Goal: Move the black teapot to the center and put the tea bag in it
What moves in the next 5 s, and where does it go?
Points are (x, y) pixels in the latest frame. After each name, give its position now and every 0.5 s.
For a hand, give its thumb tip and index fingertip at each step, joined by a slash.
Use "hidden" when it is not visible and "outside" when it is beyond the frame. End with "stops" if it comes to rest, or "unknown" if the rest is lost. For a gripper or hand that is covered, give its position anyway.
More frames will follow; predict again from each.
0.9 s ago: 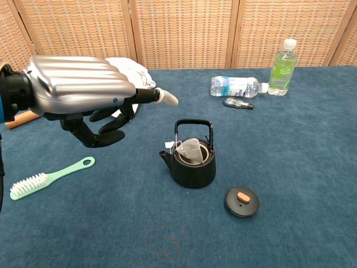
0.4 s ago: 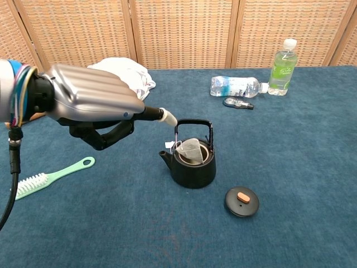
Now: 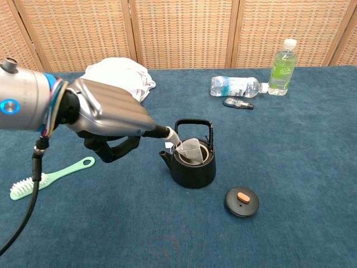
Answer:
tea bag: (191, 150) (192, 151) (192, 155) (193, 156) (195, 155) (195, 156) stops
five-fingered robot hand: (137, 139)/(178, 143) (148, 145)/(184, 149) (162, 152)/(194, 155) (163, 154)/(193, 156) (167, 150)/(197, 150) (169, 152)/(198, 153) (169, 157)/(197, 159) (168, 156)/(197, 157) (162, 148)/(195, 150) (163, 153)/(194, 155) (166, 160)/(191, 160)

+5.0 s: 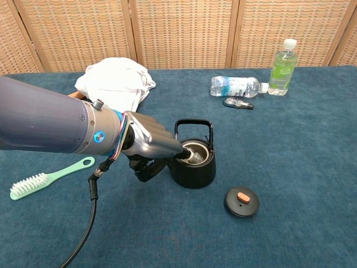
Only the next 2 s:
five-fingered robot hand: (166, 160)/(191, 160) (162, 143)/(195, 144) (133, 110)/(171, 99) (43, 90)/(68, 52) outside

